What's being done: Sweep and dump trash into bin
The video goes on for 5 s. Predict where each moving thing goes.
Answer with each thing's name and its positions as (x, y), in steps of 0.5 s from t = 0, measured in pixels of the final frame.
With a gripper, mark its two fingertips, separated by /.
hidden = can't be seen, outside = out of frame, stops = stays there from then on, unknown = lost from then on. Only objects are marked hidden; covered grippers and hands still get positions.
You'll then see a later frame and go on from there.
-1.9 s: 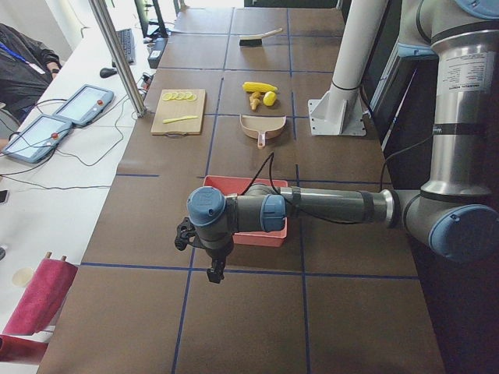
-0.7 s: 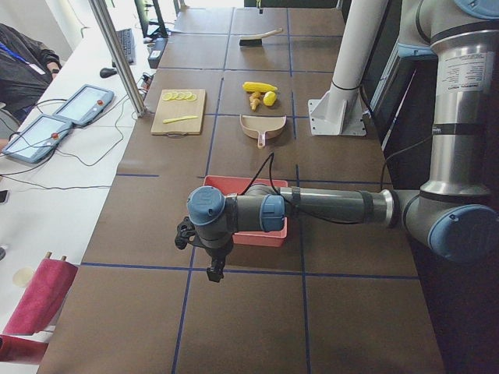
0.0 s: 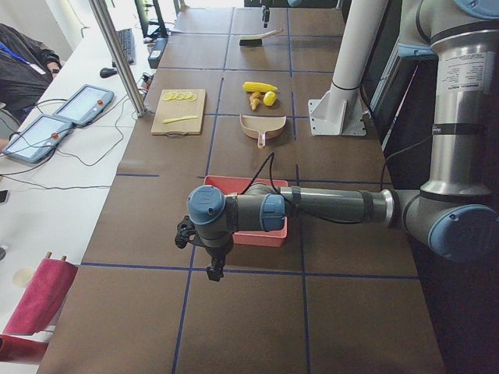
robot's left gripper: (221, 275)/(230, 247) (221, 275)/(230, 247) (220, 275)/(229, 247) (220, 276)/(229, 248) (216, 273)/(227, 246) (194, 257)/(211, 234) (190, 246)/(208, 225) (189, 189)/(211, 177) (212, 151)/(233, 144) (234, 138)/(254, 133) (246, 130)/(265, 126)
robot's right gripper: (266, 25)/(264, 19) (269, 34)/(267, 27) (271, 38)/(269, 31) (270, 38)/(269, 36) (268, 36)/(267, 34) stops

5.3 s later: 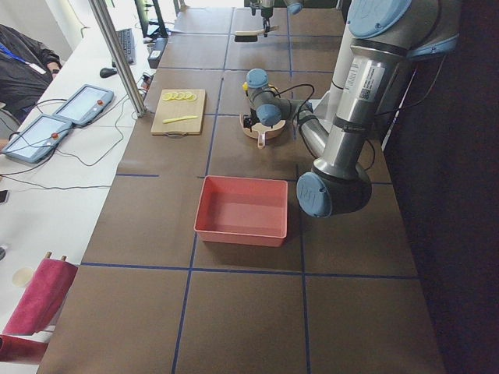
hand brush with black bristles: (253, 34) (253, 34) (253, 34) (253, 34) (253, 34) (253, 34) (253, 34) (253, 34) (253, 38) (258, 49) (264, 64)
beige dustpan: (263, 128) (263, 128) (263, 128) (261, 127) (259, 126) (255, 124) stops
robot's left gripper: (252, 130)/(271, 127) (259, 136)/(277, 134) (260, 140)/(278, 139) (260, 141)/(273, 141) (256, 137)/(262, 138) (251, 135)/(258, 136) (247, 135)/(253, 136) stops
robot's right gripper: (266, 35)/(265, 33) (266, 35)/(265, 33) (266, 35)/(265, 33) (266, 35)/(265, 33) (266, 35)/(265, 33) (266, 35)/(265, 33) (266, 35)/(265, 33) (266, 35)/(265, 33) (266, 37)/(265, 35) (273, 49)/(273, 48) (280, 66)/(280, 64)

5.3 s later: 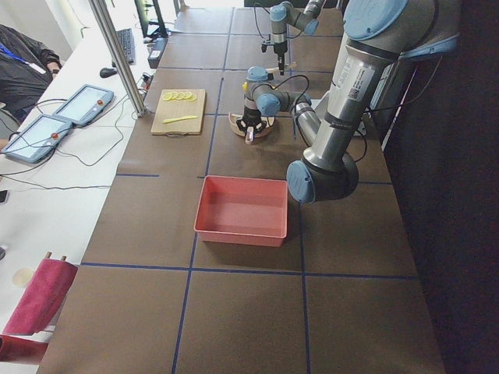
hand brush with black bristles: (267, 72) (271, 82) (270, 89) (269, 94) (270, 97) (269, 100) (269, 103) (269, 106) stops
yellow corn cob: (259, 87) (259, 89) (258, 96) (257, 101) (257, 104) (256, 107) (254, 110) (253, 112) (252, 114) (251, 116) (250, 117)
robot's right gripper: (282, 73)/(282, 71) (287, 84)/(287, 81) (285, 91)/(285, 89) (284, 98)/(284, 96) (285, 101)/(285, 98) (285, 103)/(285, 101) (284, 108)/(284, 106) (284, 110)/(284, 108) (281, 112)/(281, 110) stops

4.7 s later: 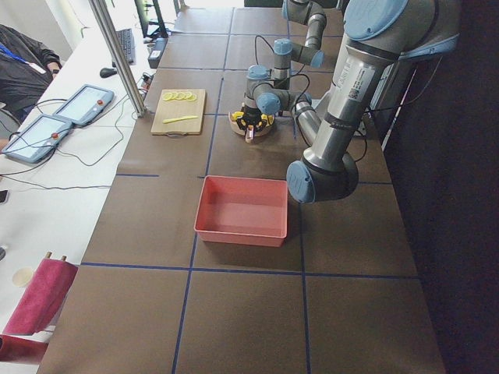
hand brush with black bristles: (267, 110) (268, 108) (268, 105) (268, 102) (268, 98) stops
beige dustpan: (251, 125) (251, 125) (251, 125) (251, 125) (251, 125) (251, 124) (248, 121) (241, 119) (233, 123) (230, 137) (229, 158)
yellow corn cob: (250, 117) (250, 118) (249, 118) (249, 118) (249, 118) (249, 118) (246, 115) (238, 113) (232, 117) (229, 131) (228, 145)
yellow lemon-like toy food: (263, 121) (262, 121) (262, 122) (262, 122) (262, 122) (262, 121) (260, 118) hidden hidden hidden (244, 149)
robot's left gripper: (246, 136)/(253, 137) (246, 136)/(253, 137) (246, 136)/(253, 137) (246, 136)/(253, 136) (246, 136)/(253, 136) (246, 136)/(253, 137) (243, 133)/(250, 134) (236, 127)/(243, 127) (233, 134)/(240, 133) (228, 152)/(236, 151) (225, 180)/(234, 180)
robot's right gripper: (280, 114)/(280, 112) (280, 114)/(280, 112) (281, 112)/(281, 110) (282, 108)/(282, 107) (283, 107)/(283, 105) (282, 100)/(282, 97) stops

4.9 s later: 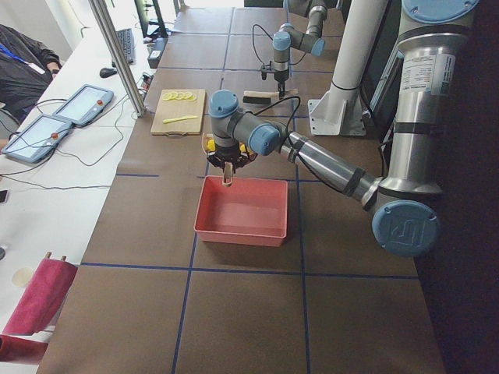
beige dustpan: (230, 152) (226, 175) (222, 198) (223, 206) (227, 210) (231, 214) (231, 217) (229, 218) stops
yellow corn cob: (228, 145) hidden hidden hidden hidden (214, 184) (221, 190) (227, 194) (230, 195) stops
yellow lemon-like toy food: (244, 149) hidden hidden hidden hidden (252, 205) (251, 207) (249, 210) (248, 211) (251, 210) (263, 207)
robot's left gripper: (226, 171)/(234, 172) (222, 205)/(231, 206) (216, 221)/(226, 222) (209, 226)/(219, 228) (209, 230)/(219, 232) (215, 227)/(225, 230) (215, 229)/(225, 232) (211, 230)/(221, 233) (211, 230)/(220, 233) (205, 229)/(215, 233) (203, 228)/(213, 232)

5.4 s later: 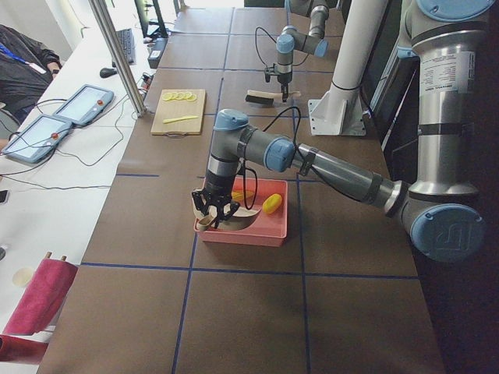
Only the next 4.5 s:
beige dustpan: (225, 216) (229, 195) (231, 174) (230, 152) (235, 137) (242, 125) (249, 125) (255, 124) (256, 126) (257, 128)
robot's left gripper: (207, 224)/(216, 227) (216, 210)/(226, 213) (218, 190)/(228, 191) (221, 170)/(230, 170) (234, 151)/(242, 151) (244, 141)/(252, 140) (253, 138)/(260, 137) (256, 136)/(262, 135) (253, 138)/(260, 138) (251, 137)/(262, 138)

